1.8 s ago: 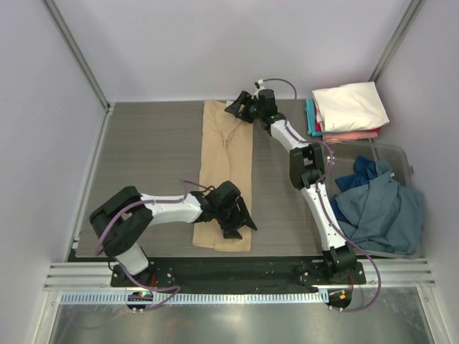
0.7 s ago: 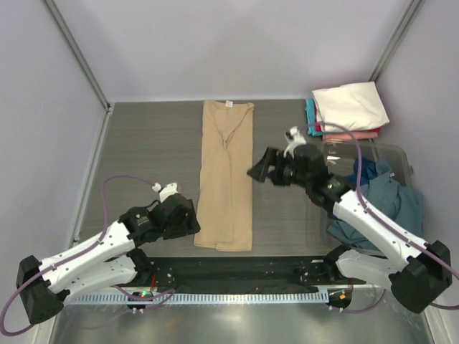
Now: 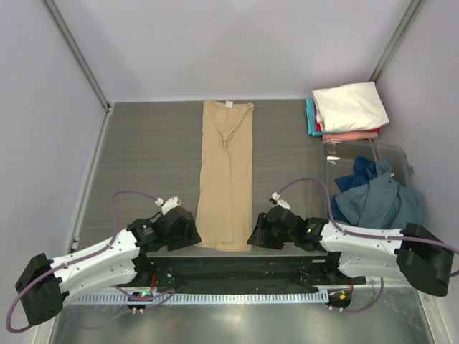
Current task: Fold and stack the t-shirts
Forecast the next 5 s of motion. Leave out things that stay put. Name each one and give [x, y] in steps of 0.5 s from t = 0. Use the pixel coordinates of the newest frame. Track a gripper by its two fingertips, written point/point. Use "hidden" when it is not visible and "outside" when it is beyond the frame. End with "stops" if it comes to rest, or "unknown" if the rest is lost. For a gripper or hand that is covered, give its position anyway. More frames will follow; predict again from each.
tan t-shirt: [226, 176] [226, 176] [228, 177] [228, 167] [229, 155] [228, 151] stops
robot's left gripper: [185, 243]/[200, 238] [194, 241]/[204, 237] [201, 242]/[201, 242] [207, 215]/[207, 215] [203, 176]/[203, 176] [201, 160]/[201, 160] [205, 154]/[207, 153] [184, 144]/[196, 140] [189, 200]/[201, 195] [197, 193]/[207, 188] [206, 190]/[206, 190]
robot's right gripper: [248, 241]/[260, 244] [248, 242]/[254, 243] [254, 244]/[254, 244] [258, 218]/[259, 218] [261, 164]/[262, 164] [257, 153]/[258, 153] [252, 147]/[260, 148] [259, 133]/[274, 136] [253, 192]/[266, 196] [249, 186]/[255, 188] [252, 188]/[253, 188]

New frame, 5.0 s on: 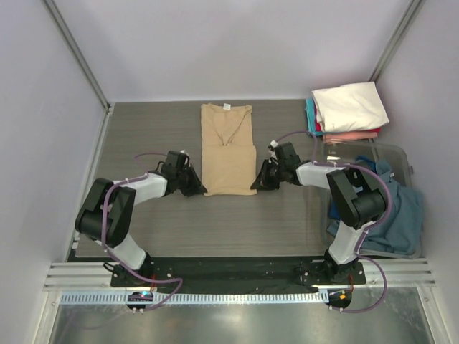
tan t-shirt: [228, 150] [231, 175] [230, 178] [230, 177] [230, 172] [228, 169] [228, 169] [228, 169] [228, 169] [228, 167] [201, 155]
robot's left gripper: [206, 191]/[206, 191] [212, 208]/[212, 208] [199, 188]/[199, 188] [199, 165]/[199, 165] [199, 152]/[199, 152] [182, 139]/[195, 134] [182, 161]/[195, 157] [199, 155]/[210, 151] [189, 161]/[204, 156] [200, 164]/[205, 162] [179, 145]/[179, 145]
robot's right gripper: [252, 188]/[253, 188] [265, 199]/[265, 199] [263, 180]/[263, 180] [260, 160]/[261, 160] [255, 147]/[255, 147] [250, 129]/[267, 135] [245, 142]/[259, 145] [224, 144]/[233, 147] [242, 122]/[252, 127] [253, 131]/[267, 134] [255, 190]/[267, 192]

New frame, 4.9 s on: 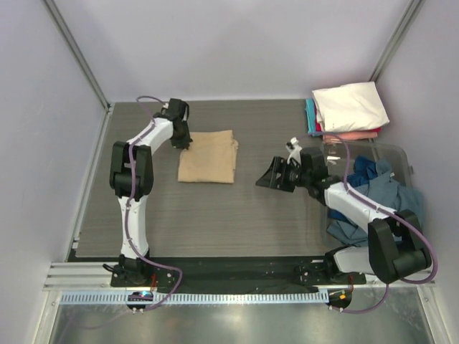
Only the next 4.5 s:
tan t-shirt: [208, 157] [156, 139] [140, 130] [140, 130] [140, 130] [140, 130] [139, 126] stops
robot's left gripper: [186, 148]/[186, 148] [132, 136]/[132, 136] [114, 114]/[117, 113] [94, 118]/[109, 113] [108, 106]/[122, 97] [137, 133]/[147, 125] [134, 125]/[142, 116] [131, 126]/[137, 115] [129, 112]/[136, 95] [131, 136]/[144, 121]
robot's right gripper: [256, 183]/[269, 186] [246, 210]/[257, 209] [245, 207]/[255, 206] [245, 204]/[254, 204] [245, 205]/[255, 204] [246, 205]/[255, 204] [246, 203]/[255, 203] stops

